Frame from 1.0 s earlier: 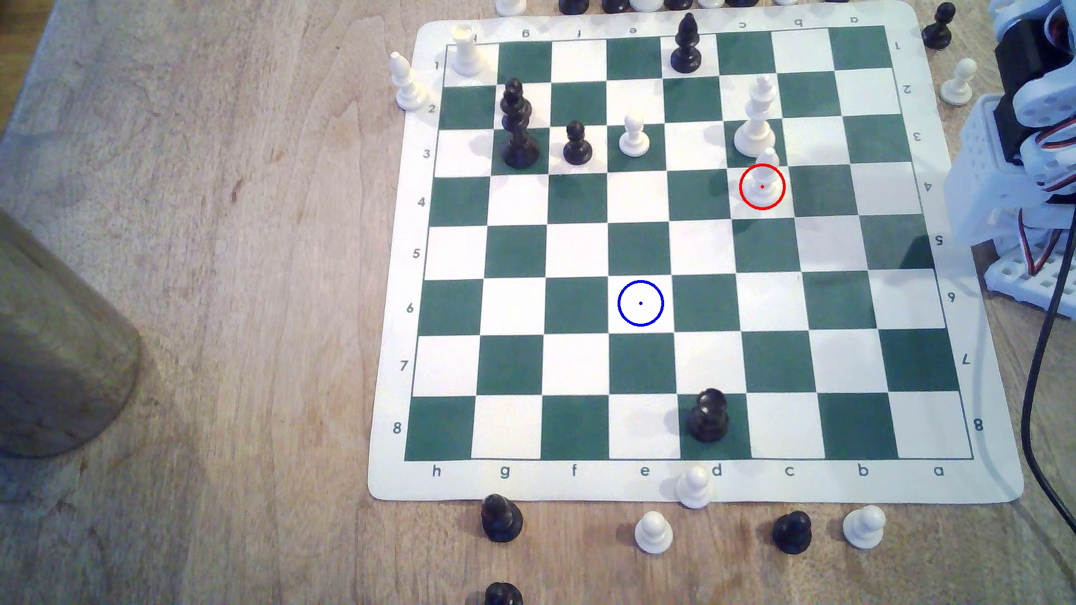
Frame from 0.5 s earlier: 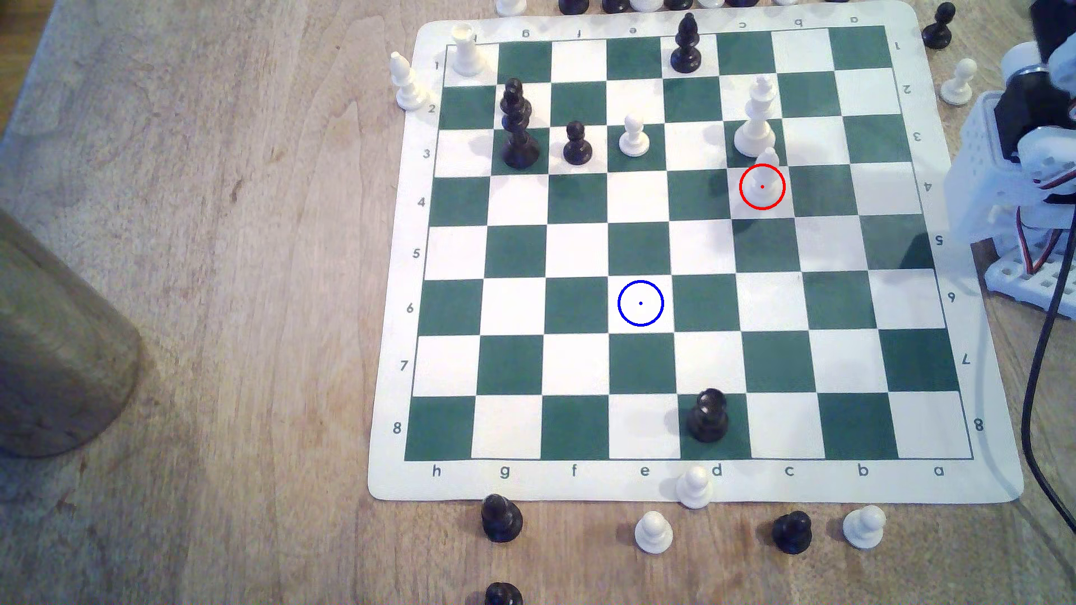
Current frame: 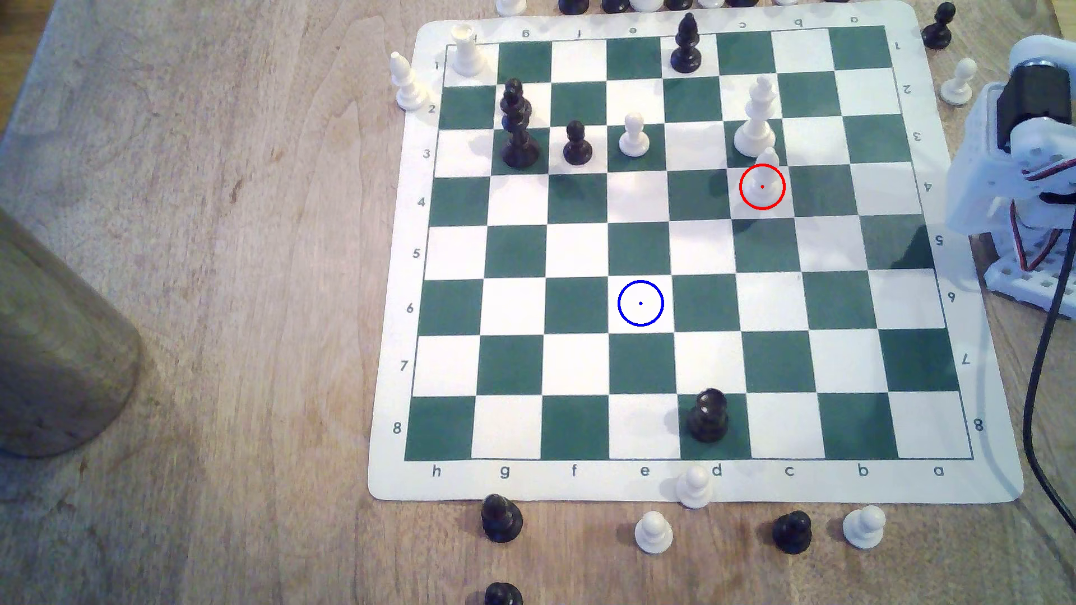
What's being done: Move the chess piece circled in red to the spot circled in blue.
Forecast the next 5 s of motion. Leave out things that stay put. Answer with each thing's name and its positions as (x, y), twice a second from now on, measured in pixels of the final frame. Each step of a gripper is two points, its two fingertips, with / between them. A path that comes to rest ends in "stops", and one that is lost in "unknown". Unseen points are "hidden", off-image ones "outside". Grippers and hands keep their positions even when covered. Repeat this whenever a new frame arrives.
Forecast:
white bishop: (763, 176) (763, 176) (763, 176) (763, 176) (763, 176) (763, 176) (763, 176) (763, 176) (759, 180) (738, 197) (716, 213)
gripper: outside outside (796, 65)/(796, 65) (789, 148)/(801, 135) (771, 170)/(789, 149) (752, 179)/(772, 156) (758, 183)/(776, 162) (761, 190)/(775, 171) (757, 188)/(768, 174) (760, 185)/(769, 174) (743, 148)/(750, 134)

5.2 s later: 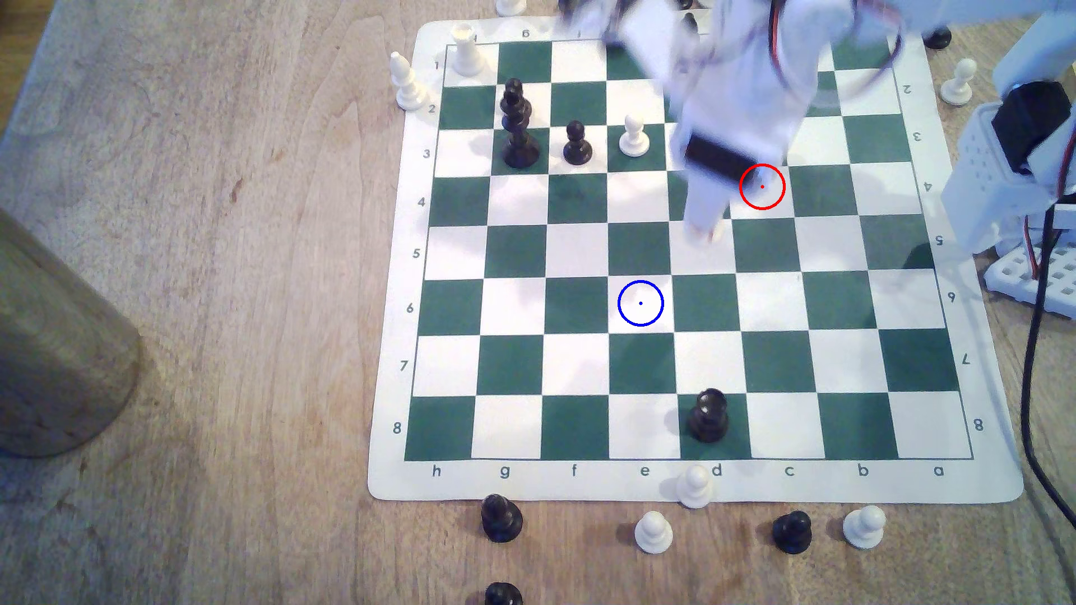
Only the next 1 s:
white bishop: (708, 220) (674, 255) (641, 291)
gripper: (704, 227)/(709, 211) (662, 291)/(666, 275) (640, 288)/(644, 273)

